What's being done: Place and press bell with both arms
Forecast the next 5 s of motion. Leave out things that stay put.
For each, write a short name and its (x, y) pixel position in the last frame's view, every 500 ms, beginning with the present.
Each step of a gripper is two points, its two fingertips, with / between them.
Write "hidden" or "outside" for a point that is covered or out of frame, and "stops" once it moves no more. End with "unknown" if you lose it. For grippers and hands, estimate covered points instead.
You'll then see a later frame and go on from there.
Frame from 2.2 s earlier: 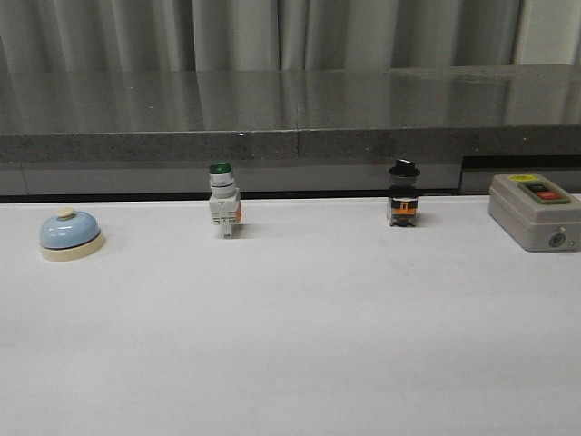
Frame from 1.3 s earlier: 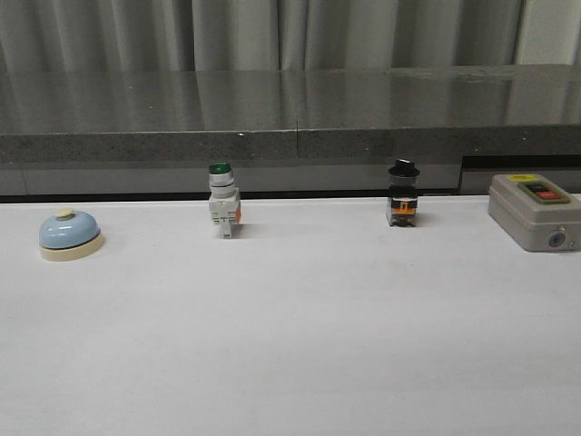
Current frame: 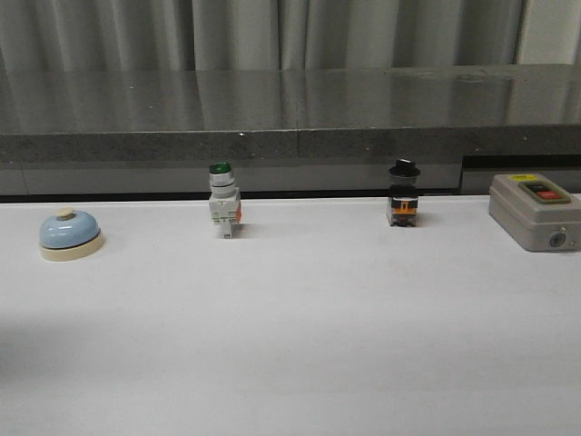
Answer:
blue bell with cream base: (71, 235) (71, 235) (70, 235) (68, 235) (60, 225) (159, 218) (284, 216) (296, 270) (297, 278) stops
robot's left gripper: outside outside/(61, 139) (33, 216)/(92, 218) (43, 240)/(96, 242) (46, 238)/(85, 240) (118, 144)/(158, 149) (270, 212)/(312, 226) (284, 274)/(325, 292) (278, 271)/(336, 296) (256, 167)/(319, 178) (18, 81)/(87, 77)

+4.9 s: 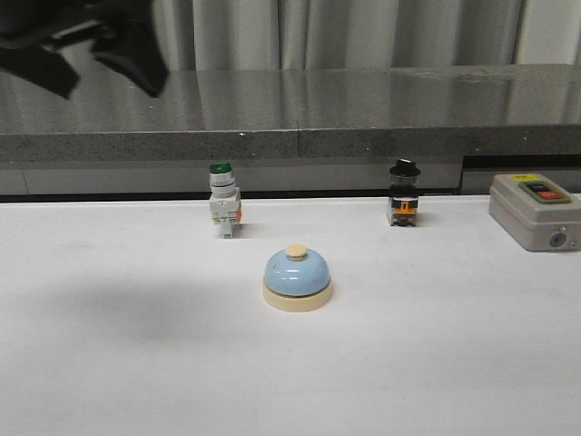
robot's left gripper: (81, 92)/(146, 91) outside outside outside outside outside outside outside stops

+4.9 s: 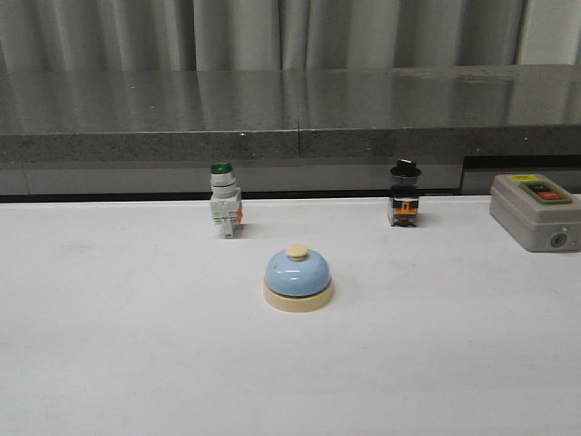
robot's right gripper: outside outside (476, 138)/(476, 138) (319, 212)/(319, 212) (303, 237)/(303, 237) (298, 251)/(298, 251) (334, 142)/(334, 142) (575, 34)/(575, 34) outside outside outside

